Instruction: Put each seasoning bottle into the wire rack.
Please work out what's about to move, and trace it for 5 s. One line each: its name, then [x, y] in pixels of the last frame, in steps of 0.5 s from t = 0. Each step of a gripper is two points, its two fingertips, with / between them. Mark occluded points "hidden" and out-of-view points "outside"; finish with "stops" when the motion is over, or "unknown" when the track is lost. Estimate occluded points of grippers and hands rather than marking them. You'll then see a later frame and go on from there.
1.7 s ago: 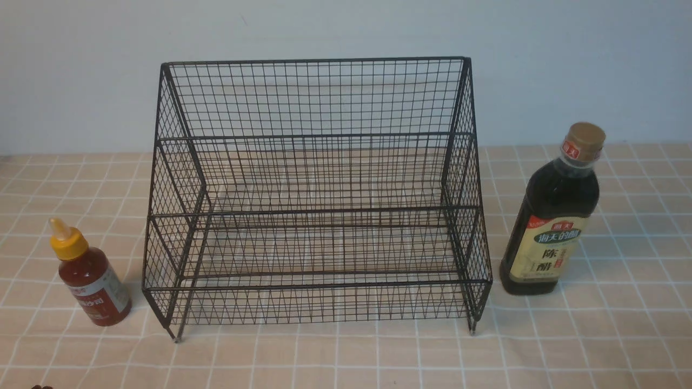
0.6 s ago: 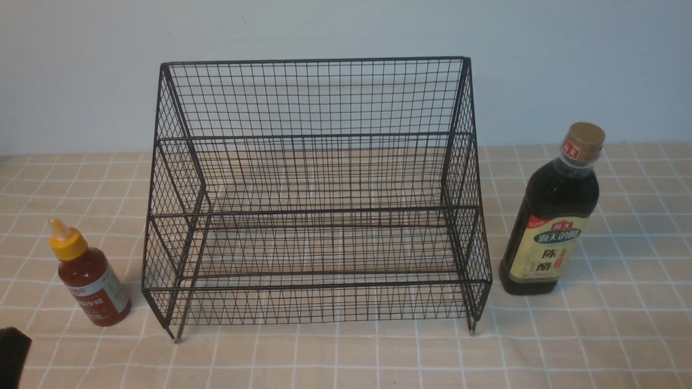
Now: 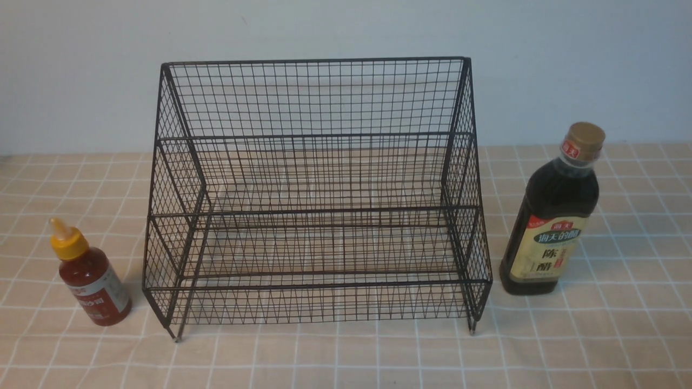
red sauce bottle with yellow cap: [91, 279] [91, 279] [91, 279] [91, 279] [75, 256] [80, 218] [152, 209] [190, 225] [191, 217] [184, 234] [187, 258]
robot's left gripper: outside [43, 256]/[44, 256] [27, 209]/[44, 209] [40, 235]/[102, 235] [56, 253]/[85, 254] outside/[20, 131] [122, 153]/[156, 155] [183, 173]/[211, 175] [177, 160]/[206, 163] [163, 170]/[193, 173] [160, 221]/[189, 224]

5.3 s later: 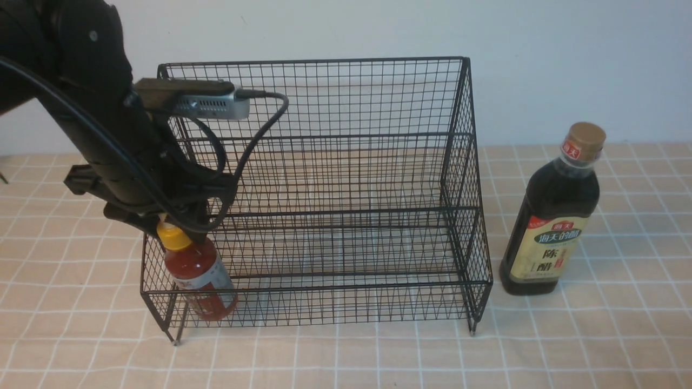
robot's left gripper: [173, 233]/[201, 235] [174, 229]/[218, 232] [54, 96]/[58, 97] outside outside outside stops
robot's right gripper: outside outside outside outside outside outside outside outside outside outside [658, 109]/[669, 110]

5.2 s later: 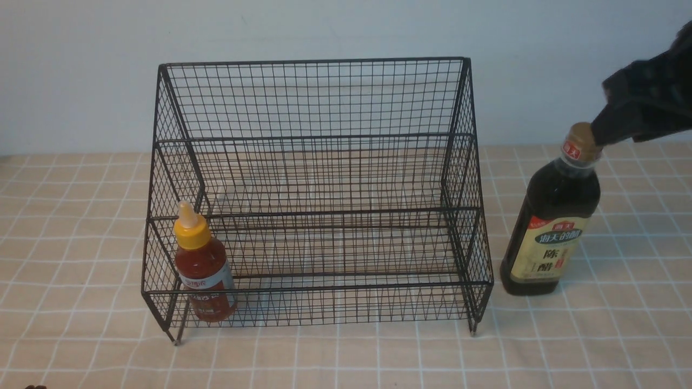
dark vinegar bottle with gold cap: [554, 216] [555, 217] [570, 214] [603, 113] [510, 85] [466, 108] [449, 158] [437, 175] [429, 177] stops
robot's right gripper: [602, 135]/[635, 133] [548, 162]/[600, 155] [566, 153]/[597, 149] [619, 15]/[657, 10] outside outside [432, 79]/[460, 74] [427, 103]/[457, 99] outside outside outside

